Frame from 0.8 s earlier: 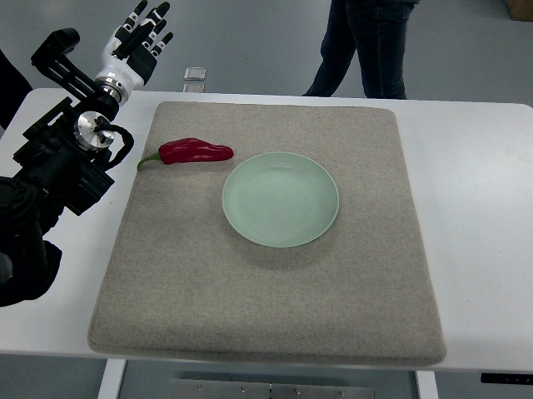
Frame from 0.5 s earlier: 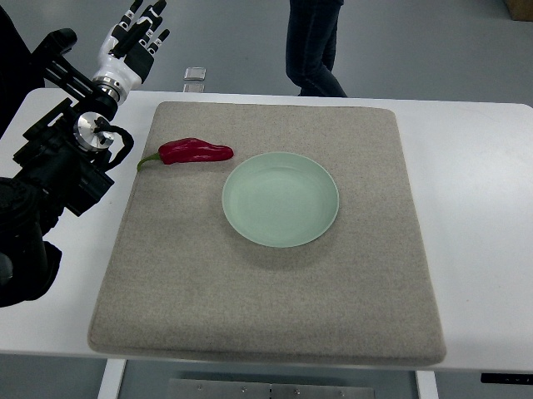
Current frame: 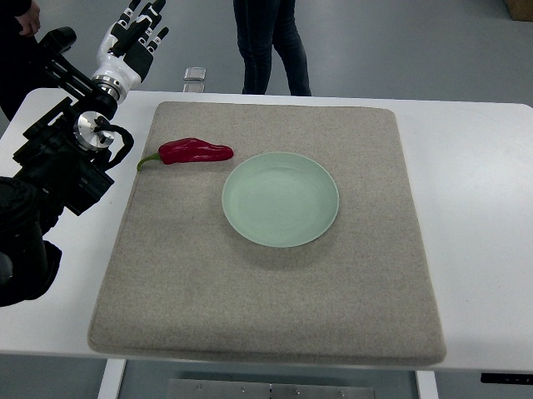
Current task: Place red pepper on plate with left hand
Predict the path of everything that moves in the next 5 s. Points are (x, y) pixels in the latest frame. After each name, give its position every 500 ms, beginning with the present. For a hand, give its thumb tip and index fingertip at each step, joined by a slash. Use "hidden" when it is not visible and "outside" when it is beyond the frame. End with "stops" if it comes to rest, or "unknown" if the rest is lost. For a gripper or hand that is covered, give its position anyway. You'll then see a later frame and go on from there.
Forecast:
red pepper: (191, 152) (191, 152) (191, 152) (191, 152) (191, 152) (191, 152) (190, 152) (190, 153) (193, 146) (213, 130) (256, 143)
black and white robot hand: (162, 1)/(138, 0) (206, 32)/(183, 13) (222, 85)/(211, 47) (212, 147)/(226, 96) (197, 165)/(222, 118) (189, 167)/(216, 122) (191, 164)/(214, 131) (193, 161)/(211, 139) (198, 151)/(213, 137) (219, 136)/(234, 121) (260, 150)/(278, 135)
human hand: (21, 33)/(30, 36) outside outside (26, 38)/(24, 48) (31, 35)/(40, 36) (29, 29)/(23, 38) outside outside outside outside outside

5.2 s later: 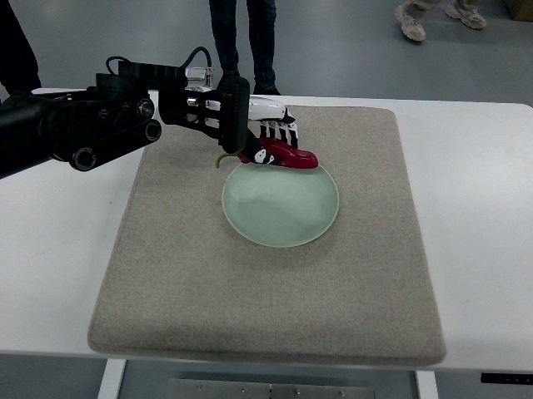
red pepper: (273, 155) (278, 166) (285, 177) stops
black and white robot hand: (276, 162)/(296, 148) (281, 173)/(301, 161) (281, 182)/(306, 168) (265, 166)/(288, 148) (245, 145)/(266, 123) (228, 122)/(242, 91) (219, 92)/(213, 34) (207, 66)/(182, 26) (195, 42)/(167, 26) (190, 36)/(169, 22) (188, 33)/(165, 21)

